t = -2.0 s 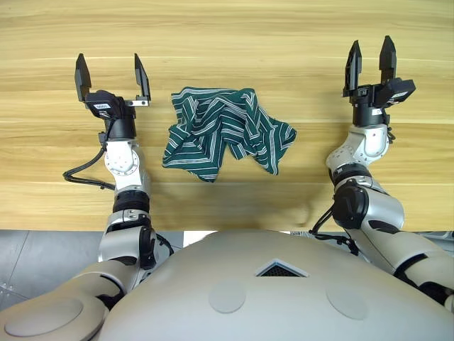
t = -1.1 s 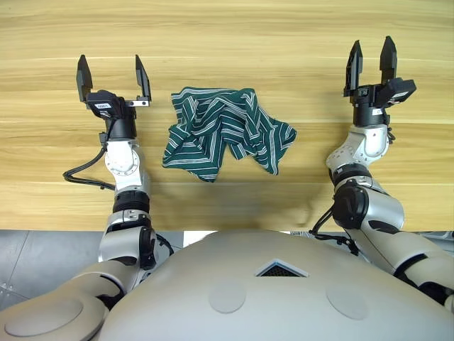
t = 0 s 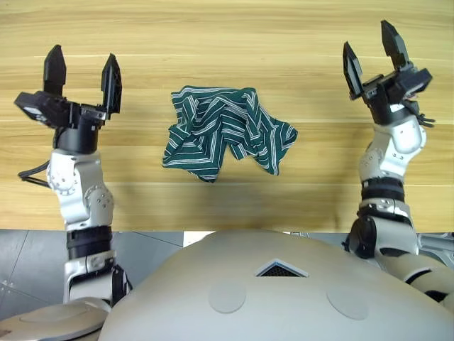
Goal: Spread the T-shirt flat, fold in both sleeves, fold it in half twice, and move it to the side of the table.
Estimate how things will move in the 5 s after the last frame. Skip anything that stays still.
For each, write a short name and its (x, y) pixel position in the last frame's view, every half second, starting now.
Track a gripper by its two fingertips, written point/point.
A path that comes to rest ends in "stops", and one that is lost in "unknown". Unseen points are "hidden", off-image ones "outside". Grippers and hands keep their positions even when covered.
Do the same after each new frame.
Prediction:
green striped T-shirt: (224, 131) (224, 131) (224, 131) (224, 131) (224, 131) (224, 131) (229, 107) (245, 30) (245, 7) (238, 7) (243, 8)
left gripper: (58, 45)/(112, 53) (155, 129)/(202, 154) (158, 123)/(201, 146) (158, 118)/(196, 137) (165, 124)/(186, 132) (172, 127)/(177, 131) (138, 91)/(142, 94) outside outside outside outside
right gripper: (346, 41)/(383, 20) (250, 180)/(267, 153) (246, 160)/(264, 137) (251, 152)/(266, 130) (256, 142)/(264, 134) (255, 138)/(260, 134) (306, 67)/(309, 61) outside outside outside outside

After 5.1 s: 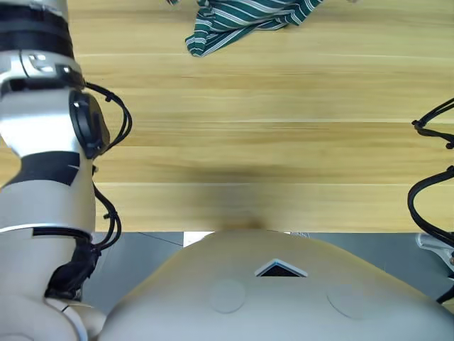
green striped T-shirt: (245, 9) (252, 7) (263, 4) hidden (226, 12) (225, 30) (241, 109) (243, 131) (249, 143) (250, 147) (250, 147)
left gripper: outside outside outside outside outside outside (190, 153)/(190, 159) (193, 180)/(193, 185) (203, 208)/(202, 222) (175, 197)/(175, 229) (140, 120)/(157, 148)
right gripper: outside outside outside outside outside outside (360, 90)/(360, 84) (345, 152)/(344, 147) (360, 172)/(358, 158) (360, 147)/(359, 115) (285, 143)/(280, 116)

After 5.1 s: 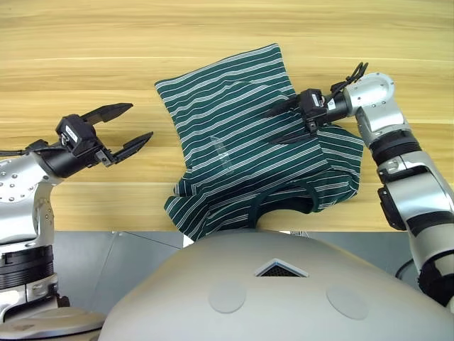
green striped T-shirt: (250, 147) (240, 143) (231, 110) (237, 115) (245, 128) (245, 128) (248, 123) (247, 120) (246, 119) (244, 123) (244, 116)
left gripper: (133, 104)/(153, 132) (126, 76)/(155, 104) (133, 78)/(162, 105) (144, 82)/(171, 108) (150, 84)/(176, 109) (145, 83)/(171, 107) (144, 89)/(171, 113) (153, 93)/(179, 117) (196, 116)/(216, 139) (210, 143)/(227, 162) (181, 133)/(199, 150)
right gripper: (270, 142)/(264, 116) (233, 143)/(230, 119) (229, 94)/(237, 72) (237, 106)/(240, 80) (243, 99)/(245, 72) (201, 119)/(202, 93) (199, 104)/(202, 89) (197, 106)/(201, 87) (197, 104)/(203, 80) (225, 85)/(239, 65) (246, 70)/(260, 52)

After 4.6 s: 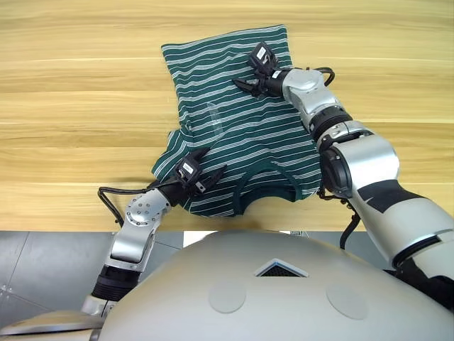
green striped T-shirt: (243, 124) (245, 114) (245, 114) (245, 114) (245, 114) (245, 114) (245, 114) (251, 113) stops
left gripper: (210, 148)/(227, 166) (174, 129)/(192, 146) (139, 130)/(161, 139) (117, 135)/(140, 138) (136, 139)/(154, 139) (148, 130)/(160, 128) (156, 127)/(162, 127) (189, 135)/(194, 136) (207, 141)/(213, 143) (212, 146)/(227, 158) (211, 143)/(239, 166)
right gripper: (232, 80)/(248, 63) (250, 67)/(263, 49) (244, 70)/(258, 49) (239, 76)/(252, 53) (239, 83)/(251, 59) (240, 81)/(253, 56) (243, 82)/(257, 58) (251, 84)/(266, 59) (253, 87)/(268, 63) (260, 80)/(279, 57) (284, 97)/(305, 78)

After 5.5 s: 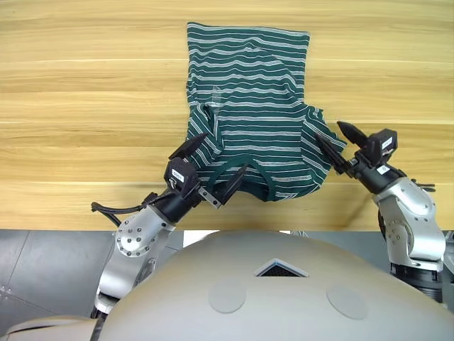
left gripper: (207, 134)/(248, 164) (199, 142)/(236, 169) (191, 151)/(224, 174) (195, 149)/(228, 173) (199, 151)/(232, 175) (203, 151)/(236, 177) (206, 151)/(238, 178) (190, 142)/(226, 173) (162, 126)/(196, 165) (143, 115)/(153, 159) (174, 122)/(177, 164)
right gripper: (315, 134)/(337, 121) (317, 141)/(337, 133) (319, 148)/(337, 145) (331, 140)/(336, 139) (329, 134)/(334, 133) (299, 146)/(305, 142) (273, 157)/(281, 148) (277, 155)/(292, 133) (296, 156)/(312, 123) (332, 173)/(340, 138) (312, 173)/(315, 141)

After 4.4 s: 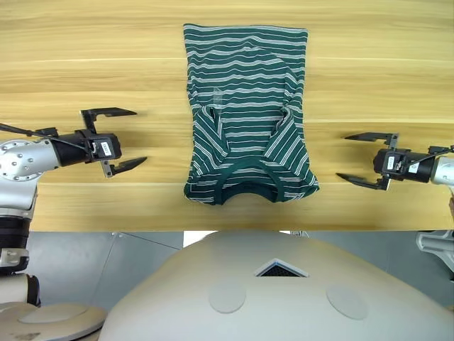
green striped T-shirt: (248, 114) (248, 114) (248, 114) (248, 115) (249, 115) (250, 123) (248, 141) (261, 147) (265, 116) (265, 102) (264, 101)
left gripper: (137, 114)/(148, 158) (168, 120)/(172, 163) (199, 127)/(197, 169) (212, 146)/(209, 171) (219, 160)/(218, 170) (216, 171)/(215, 176) (196, 193)/(196, 198) (204, 191)/(204, 196) (210, 107)/(210, 112) (210, 72)/(212, 79) (204, 70)/(211, 79)
right gripper: (336, 173)/(345, 138) (316, 173)/(320, 140) (296, 173)/(295, 142) (289, 167)/(289, 151) (286, 163)/(286, 158) (290, 170)/(290, 164) (302, 184)/(302, 178) (316, 190)/(315, 184) (327, 111)/(326, 105) (327, 84)/(329, 74) (321, 94)/(327, 75)

